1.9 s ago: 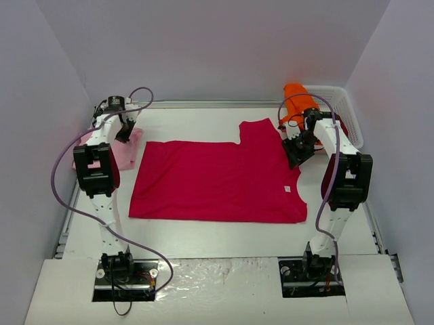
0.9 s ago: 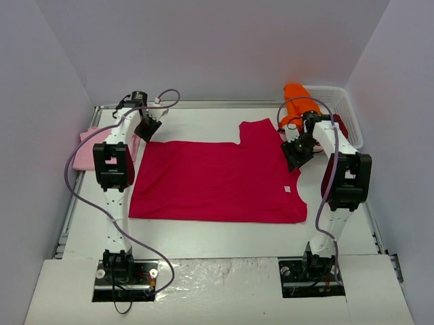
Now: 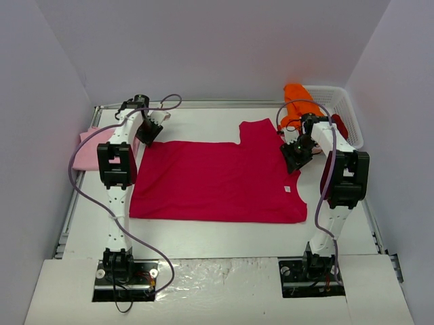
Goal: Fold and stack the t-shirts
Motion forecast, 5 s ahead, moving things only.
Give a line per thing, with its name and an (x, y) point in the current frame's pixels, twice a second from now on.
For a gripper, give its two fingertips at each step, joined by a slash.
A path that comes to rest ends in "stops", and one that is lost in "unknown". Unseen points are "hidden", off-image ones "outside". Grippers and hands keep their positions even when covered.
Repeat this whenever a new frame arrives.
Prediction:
robot's right gripper: (289, 173)/(293, 170) (289, 173)/(293, 170) (289, 172)/(293, 170) (289, 173)/(293, 171) (289, 174)/(294, 171) (289, 174)/(294, 172) (289, 176)/(293, 173) (289, 176)/(293, 174) (288, 170)/(294, 167) (289, 139)/(297, 134) (274, 124)/(282, 120)

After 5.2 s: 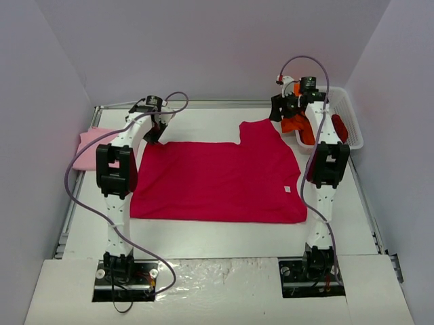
robot's left gripper: (151, 145)/(151, 145) (150, 144)/(150, 144) (148, 146)/(148, 146) (148, 146)/(148, 146) (148, 147)/(148, 147) (148, 147)/(148, 147) (148, 147)/(148, 147) (148, 147)/(148, 147) (145, 139)/(145, 139) (146, 146)/(146, 146) (143, 144)/(143, 144)
robot's right gripper: (270, 118)/(278, 114) (263, 117)/(274, 111) (266, 123)/(276, 119) (265, 122)/(274, 118) (264, 121)/(270, 119) (259, 123)/(263, 121) (259, 123)/(263, 121) (263, 122)/(263, 122) (267, 123)/(267, 123) (271, 115)/(271, 115) (272, 124)/(272, 124)

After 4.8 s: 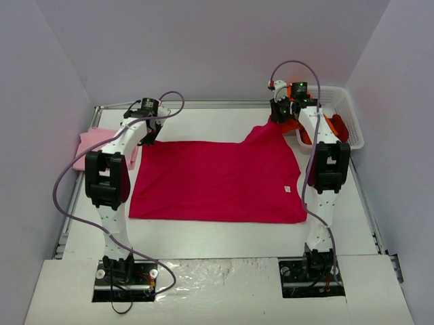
crimson t-shirt: (220, 179) (219, 180) (218, 181) (217, 183) (216, 186) (216, 190) stops
robot's left gripper: (144, 145)/(144, 145) (142, 148)/(142, 148) (137, 148)/(137, 148) (136, 151)/(136, 151) (133, 157)/(133, 157) (132, 165)/(132, 165) (133, 172)/(133, 172) (134, 182)/(134, 182) (135, 185)/(135, 185) (134, 189)/(134, 189) (132, 190)/(136, 192)
robot's right gripper: (272, 119)/(272, 119) (274, 125)/(274, 125) (278, 131)/(278, 131) (281, 135)/(281, 135) (284, 143)/(284, 143) (285, 156)/(285, 156) (284, 171)/(284, 171) (285, 177)/(285, 177) (284, 185)/(284, 185) (283, 189)/(283, 189) (282, 196)/(284, 194)

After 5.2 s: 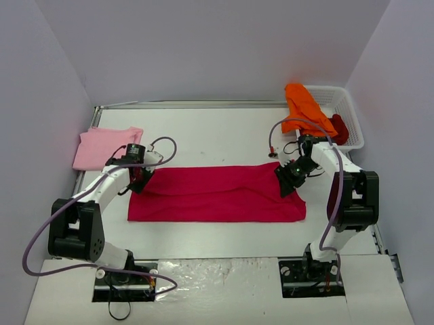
robot's left gripper: (132, 189)/(136, 192) (130, 177)/(135, 181) (142, 184)/(142, 184) (142, 187)/(142, 187) (136, 184)/(136, 184) stops
robot's right gripper: (281, 196)/(284, 193) (278, 189)/(281, 185) (277, 190)/(279, 187) (278, 191)/(280, 188) (278, 191)/(281, 188) (274, 187)/(276, 184) (281, 207)/(282, 204) (281, 211)/(283, 208) (283, 215)/(285, 209) (285, 216)/(286, 208) (285, 210)/(287, 200)

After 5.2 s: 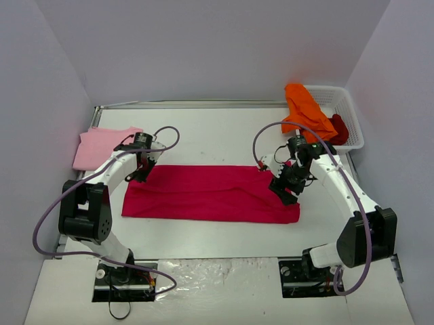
robot's right gripper: (284, 203)/(288, 192) (281, 191)/(286, 182) (264, 185)/(267, 181) (262, 188)/(264, 185) (263, 188)/(263, 187) (264, 183)/(264, 183) (259, 187)/(259, 186) (256, 193)/(256, 193) (253, 203)/(253, 202) (250, 208)/(250, 208) (248, 212)/(248, 211)

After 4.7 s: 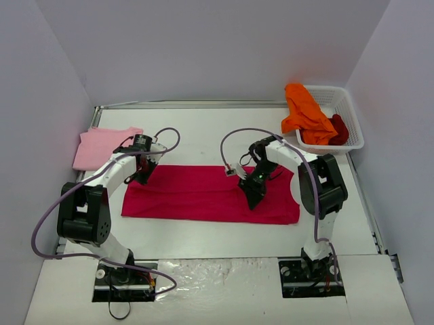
crimson t-shirt: (211, 194) (211, 194) (211, 194) (211, 194) (211, 193) (211, 190) (211, 183) (211, 176) stops
robot's left gripper: (138, 183)/(140, 184) (138, 183)/(140, 184) (143, 179)/(143, 179) (144, 183)/(144, 183) (143, 184)/(143, 184) (141, 188)/(141, 188) (147, 197)/(147, 197) (152, 201)/(152, 201) (166, 197)/(166, 197) (165, 181)/(165, 181) (163, 172)/(163, 172)
robot's right gripper: (249, 209)/(249, 209) (248, 211)/(249, 210) (270, 191)/(270, 191) (275, 193)/(275, 193) (276, 195)/(276, 195) (272, 183)/(272, 183) (267, 156)/(267, 156) (258, 137)/(258, 137) (255, 134)/(255, 134) (264, 127)/(264, 127) (270, 144)/(270, 144)

